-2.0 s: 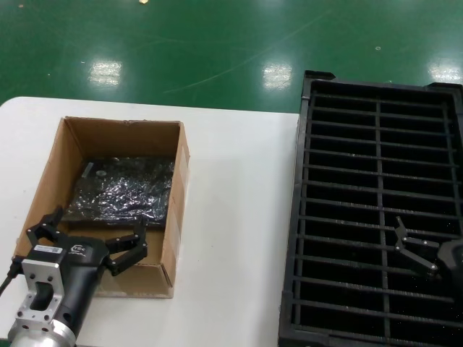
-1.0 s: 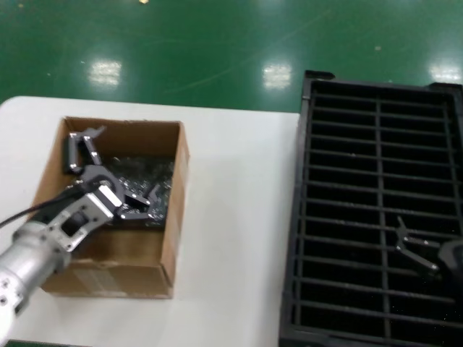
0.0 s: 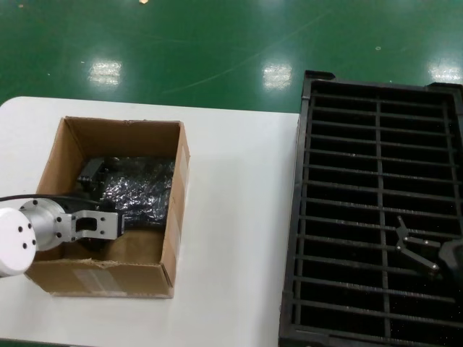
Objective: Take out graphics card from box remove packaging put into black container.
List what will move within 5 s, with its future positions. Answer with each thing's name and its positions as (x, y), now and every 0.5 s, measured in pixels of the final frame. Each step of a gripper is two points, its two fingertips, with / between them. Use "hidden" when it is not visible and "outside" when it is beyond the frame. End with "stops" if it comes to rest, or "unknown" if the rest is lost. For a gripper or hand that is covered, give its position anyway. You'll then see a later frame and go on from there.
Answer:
graphics card: (124, 188) (124, 188) (124, 188) (124, 188) (115, 181) (87, 145) (113, 153) (141, 176) (143, 182) stops
grey antistatic bag: (122, 190) (122, 190) (122, 190) (124, 190) (119, 183) (102, 146) (139, 158) (170, 184) (171, 191) stops
robot's left gripper: (114, 171)/(114, 230) (117, 177)/(119, 221) (114, 188)/(116, 214) (111, 183)/(111, 191) (99, 165)/(100, 168) (73, 112)/(75, 116) (124, 127)/(125, 131) (161, 168)/(161, 172) stops
robot's right gripper: (402, 219)/outside (402, 219)/outside (402, 219)/outside (402, 219)/outside (402, 219)/outside (402, 219)/outside (402, 219)/outside (402, 219)/outside (364, 202)/(442, 187) (296, 208)/(364, 179) (272, 224)/(324, 193)

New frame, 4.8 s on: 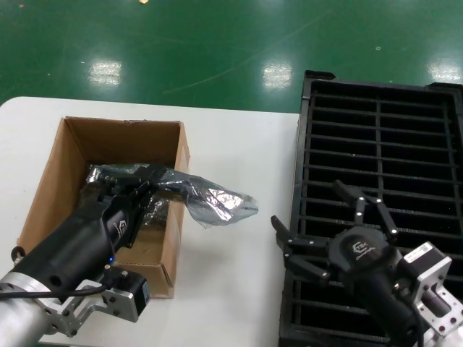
robot's right gripper: (280, 219)/(339, 187) (261, 229)/(296, 203) (246, 236)/(258, 223) (240, 218)/(243, 214) (227, 198)/(229, 194) (217, 197)/(219, 193) (212, 198)/(219, 188) (200, 201)/(209, 187) (204, 188)/(209, 183) (214, 197)/(216, 194) (209, 203)/(212, 200)

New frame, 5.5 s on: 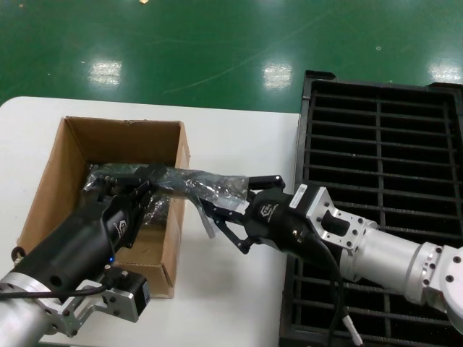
graphics card: (144, 181) (144, 181) (147, 182) (160, 188) (184, 188) (213, 177) (259, 167) (330, 155) (352, 194) (355, 222) (358, 244)
grey antistatic bag: (168, 189) (168, 188) (169, 188) (172, 184) (175, 187) (177, 183) (177, 180) (183, 175) stops
robot's right gripper: (203, 195)/(210, 185) (200, 187)/(213, 172) (206, 184)/(211, 178) (207, 183)/(212, 177) (230, 179)/(235, 172) (248, 167)/(254, 160) (293, 156)/(298, 149) (369, 142)/(375, 135) (387, 179)/(392, 171) (367, 218)/(371, 210) (369, 231)/(372, 223)

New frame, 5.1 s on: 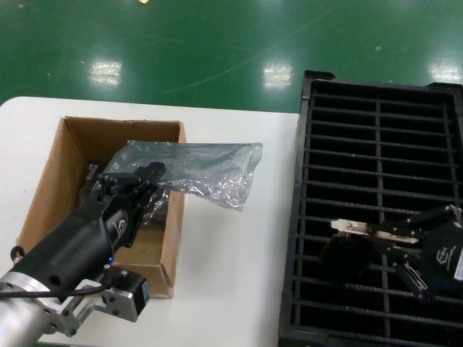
graphics card: (358, 248) (354, 250) (352, 253) (350, 256) (336, 263) (338, 272) stops
grey antistatic bag: (184, 172) (184, 172) (184, 171) (184, 171) (184, 171) (184, 171) (184, 171) (200, 165) (227, 166) (253, 219) (250, 244)
robot's left gripper: (161, 168)/(161, 172) (161, 168)/(161, 172) (161, 168)/(161, 172) (161, 168)/(161, 172) (161, 168)/(161, 172) (161, 168)/(161, 172) (161, 168)/(161, 172) (166, 166)/(167, 170) (196, 165)/(200, 169) (238, 238)/(242, 239) (222, 219)/(234, 220)
robot's right gripper: (370, 234)/(373, 226) (366, 236)/(369, 228) (363, 239)/(365, 231) (363, 242)/(365, 234) (363, 247)/(366, 233) (358, 252)/(367, 221) (369, 150)/(424, 111) (402, 127)/outside (400, 129)/outside stops

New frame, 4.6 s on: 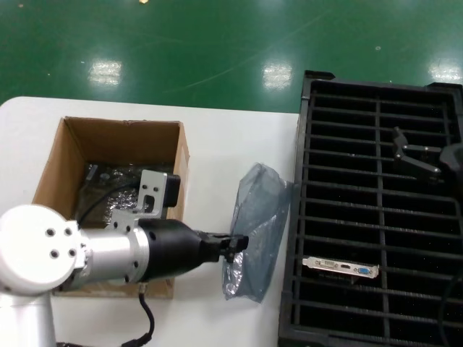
graphics card: (339, 274) (339, 274) (339, 274) (339, 274) (339, 274) (339, 274) (339, 274) (339, 275) (343, 284) stops
grey antistatic bag: (258, 233) (249, 247) (240, 260) (238, 263) stops
robot's left gripper: (238, 237)/(244, 239) (217, 209)/(231, 211) (83, 83)/(131, 102) outside/(65, 91) (19, 66)/(109, 109) (46, 94)/(133, 129) (59, 132)/(142, 156) (61, 181)/(141, 193) (61, 208)/(138, 215) stops
robot's right gripper: (400, 129)/outside (400, 129)/outside (400, 129)/outside (398, 134)/outside (395, 148)/outside (396, 165)/outside (399, 185)/outside (403, 208)/outside (406, 220)/outside stops

